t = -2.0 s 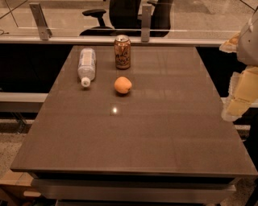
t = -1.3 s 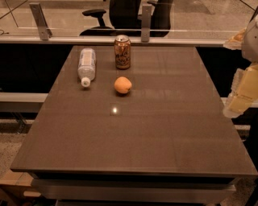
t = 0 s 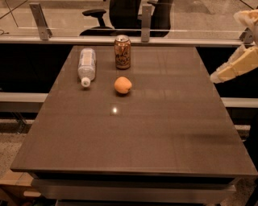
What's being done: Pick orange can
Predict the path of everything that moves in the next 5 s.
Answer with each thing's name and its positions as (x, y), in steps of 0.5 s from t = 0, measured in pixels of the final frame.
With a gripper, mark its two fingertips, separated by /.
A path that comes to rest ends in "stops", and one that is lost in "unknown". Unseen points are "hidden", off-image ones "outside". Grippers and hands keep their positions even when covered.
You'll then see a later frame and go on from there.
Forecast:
robot gripper: (213, 79)/(236, 16) (208, 64)/(230, 8) (203, 57)/(218, 9) (197, 55)/(207, 13) (187, 59)/(197, 19) (170, 68)/(181, 32) (152, 74)/(166, 41) (142, 75)/(159, 44) (135, 74)/(153, 44) (127, 69)/(145, 41) (121, 67)/(139, 40)

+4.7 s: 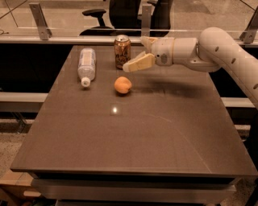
orange soda can: (123, 52) (123, 52) (123, 52) (123, 52) (123, 52) (119, 54) (117, 54) (116, 54) (115, 55) (117, 51) (120, 47)
robot gripper: (125, 68)/(142, 39) (119, 67)/(137, 40) (116, 66)/(134, 40) (114, 64)/(131, 39) (110, 62)/(127, 37) (108, 56)/(118, 41) (107, 54)/(114, 42) (106, 53)/(113, 43) (105, 54)/(112, 43) (106, 50)/(113, 39) (110, 47)/(117, 35)

